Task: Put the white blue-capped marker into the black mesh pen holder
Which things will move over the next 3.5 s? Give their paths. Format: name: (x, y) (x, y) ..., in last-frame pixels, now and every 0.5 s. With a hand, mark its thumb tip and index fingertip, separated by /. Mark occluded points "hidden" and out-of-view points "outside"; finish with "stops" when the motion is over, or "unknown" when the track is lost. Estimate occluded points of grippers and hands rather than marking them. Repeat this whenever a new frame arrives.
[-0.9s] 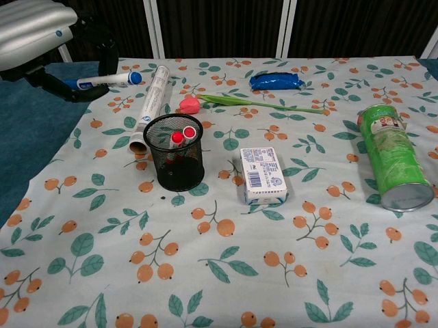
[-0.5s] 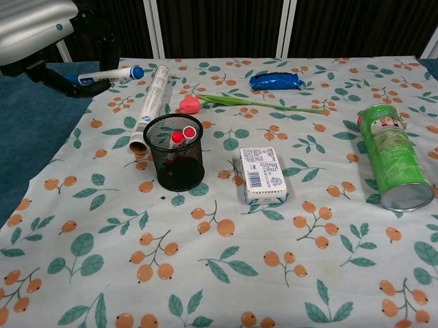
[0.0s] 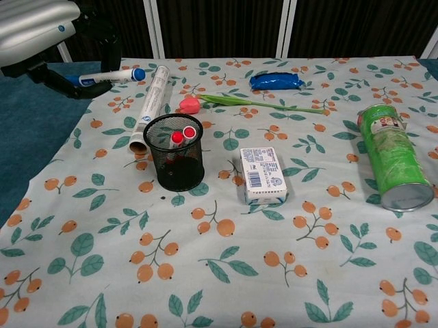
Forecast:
white blue-capped marker: (106, 78) (128, 72) (173, 69) (197, 74) (201, 94) (197, 120) (194, 125) (193, 124)
robot hand: (110, 85)/(108, 74) (128, 80)/(125, 68) (176, 74)/(171, 65) (202, 76)/(196, 69) (205, 98)/(204, 87) (177, 119)/(206, 89) (172, 109)/(191, 75) (80, 90)/(92, 44)

